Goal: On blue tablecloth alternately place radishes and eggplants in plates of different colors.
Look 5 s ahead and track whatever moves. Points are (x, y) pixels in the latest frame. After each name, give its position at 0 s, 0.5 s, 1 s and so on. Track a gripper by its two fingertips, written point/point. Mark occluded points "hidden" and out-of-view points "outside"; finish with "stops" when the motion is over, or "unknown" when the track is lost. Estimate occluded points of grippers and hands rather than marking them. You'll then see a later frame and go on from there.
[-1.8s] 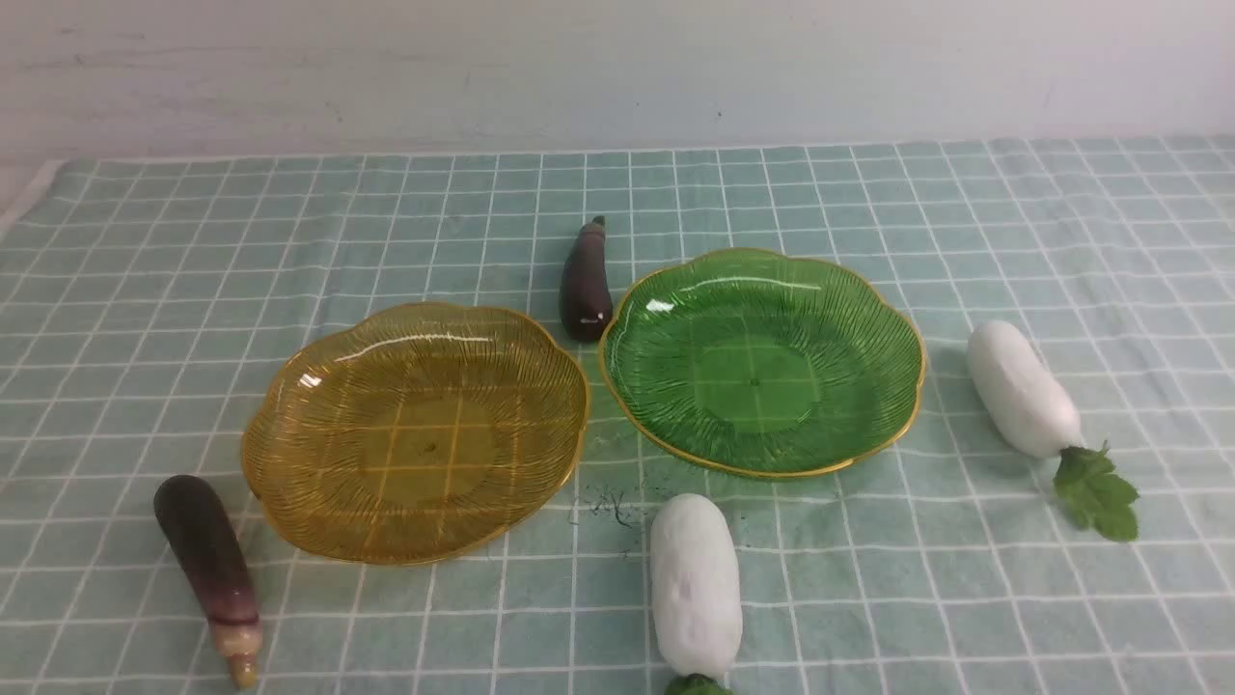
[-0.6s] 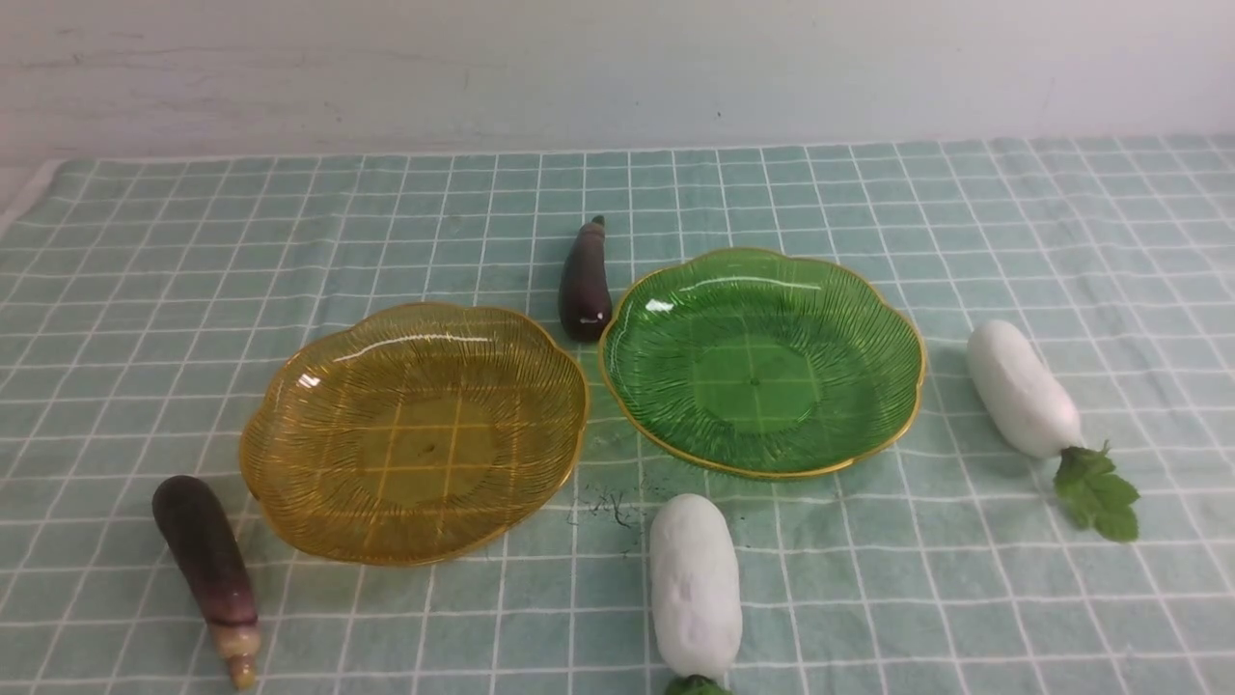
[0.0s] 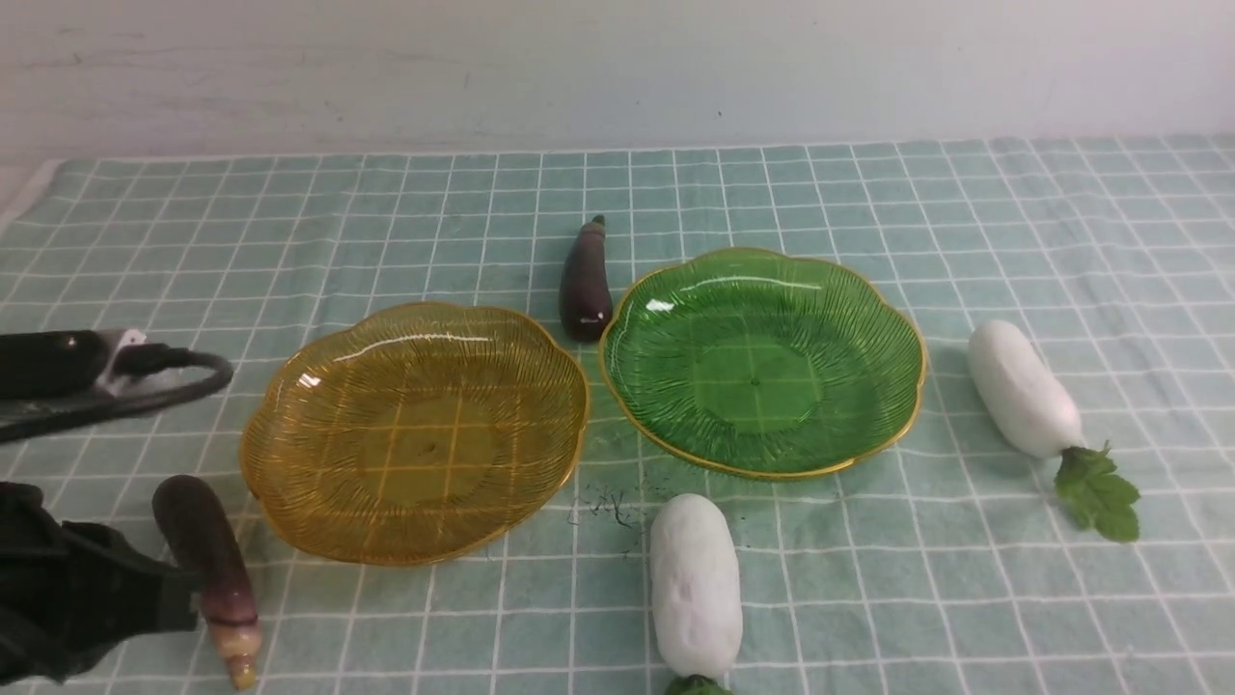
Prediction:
long purple eggplant with pale stem: (208, 569) (208, 569) (208, 569) (185, 543) (244, 485) (352, 437) (403, 424) (424, 413) stops
dark purple eggplant with green stem: (585, 284) (585, 284) (585, 284) (585, 284) (585, 284) (585, 284) (585, 284) (585, 284) (585, 284) (583, 265) (501, 97)
smooth white radish with leaves: (1038, 413) (1038, 413) (1038, 413) (1038, 413) (1038, 413) (1038, 413) (1038, 413) (1009, 265) (861, 297) (747, 346) (766, 344)
robot's left gripper: (142, 593)/(142, 593) (91, 513)/(94, 512) (143, 513)/(179, 500) (171, 552)/(223, 531) (270, 302)/(318, 297) (336, 394)/(390, 400) (358, 256)/(438, 253) (529, 223)/(599, 225) (562, 280)/(627, 283) (574, 293)/(613, 295) (491, 71)/(545, 77)
robot's right gripper: outside (1229, 551)/(1229, 551) (1192, 566)/(1192, 566) (1192, 551)/(1192, 551) outside (1085, 350)/(1126, 355) (978, 393)/(1068, 400) (1004, 278)/(1074, 283) (789, 297)/(845, 303) (771, 276)/(850, 282) (932, 118)/(956, 118)

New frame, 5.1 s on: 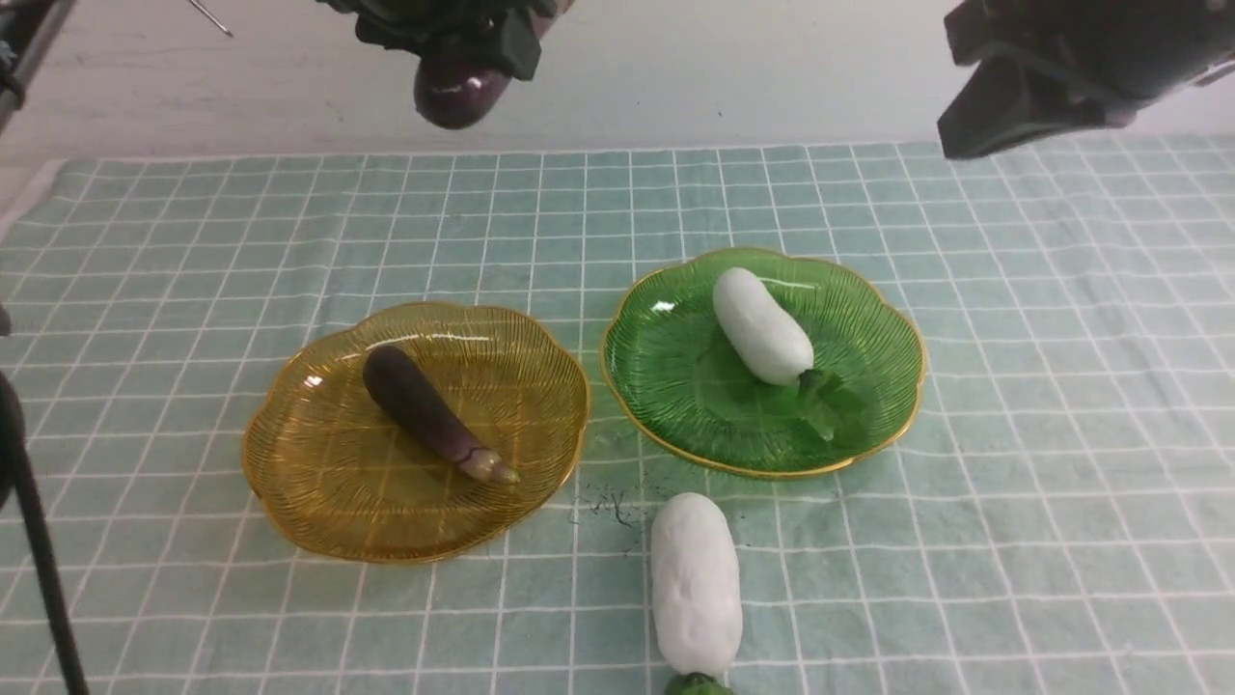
long purple eggplant with pale stem: (426, 411) (426, 411) (426, 411) (435, 403) (443, 396) (452, 388) stops
dark purple eggplant with green stem: (481, 56) (274, 355) (282, 434) (307, 449) (333, 464) (359, 479) stops
smooth white radish with leaves: (776, 342) (807, 332) stops
dimpled white radish with leaves: (695, 595) (695, 595) (689, 600) (709, 513) (729, 425) (749, 338) (714, 363) stops
robot's left gripper: (473, 57)/(529, 63) (263, 338)/(330, 341) (270, 438)/(328, 425) (287, 444)/(370, 420) (202, 352)/(203, 352) (22, 496)/(22, 496) (2, 529)/(2, 529) (47, 395)/(47, 395) (30, 418)/(30, 418) outside outside
robot's right gripper: (946, 143)/(954, 143) (789, 498)/(804, 492) (676, 583)/(766, 562) (682, 589)/(736, 572) (684, 282)/(735, 263) (714, 297)/(789, 274) outside outside outside stops

